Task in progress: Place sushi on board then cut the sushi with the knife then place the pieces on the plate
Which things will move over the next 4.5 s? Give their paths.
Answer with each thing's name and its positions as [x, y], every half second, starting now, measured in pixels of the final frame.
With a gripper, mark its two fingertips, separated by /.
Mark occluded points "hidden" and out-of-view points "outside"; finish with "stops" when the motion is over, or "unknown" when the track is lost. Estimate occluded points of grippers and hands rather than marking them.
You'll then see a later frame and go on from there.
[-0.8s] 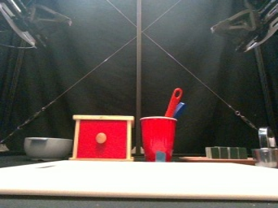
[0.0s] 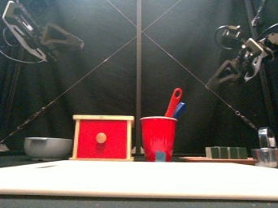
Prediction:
green toy sushi roll: [226, 153] [226, 153] [226, 153] [226, 153] [226, 153] [223, 148] [218, 139] [221, 127] [214, 123] [185, 129]
robot's left gripper: [75, 45]/[74, 45] [76, 52]/[76, 52] [77, 52]/[77, 52] [75, 56]/[75, 55] [75, 56]/[75, 56] [74, 58]/[74, 57] [75, 58]/[75, 58] [75, 58]/[75, 58] [73, 61]/[73, 61] [71, 66]/[71, 66]
robot's right gripper: [207, 88]/[207, 89] [214, 107]/[212, 112] [217, 131]/[214, 130] [221, 146]/[217, 146] [221, 156]/[216, 155] [219, 158]/[216, 158] [207, 130]/[210, 137] [208, 115]/[215, 129] [188, 112]/[202, 129] [159, 113]/[184, 126]

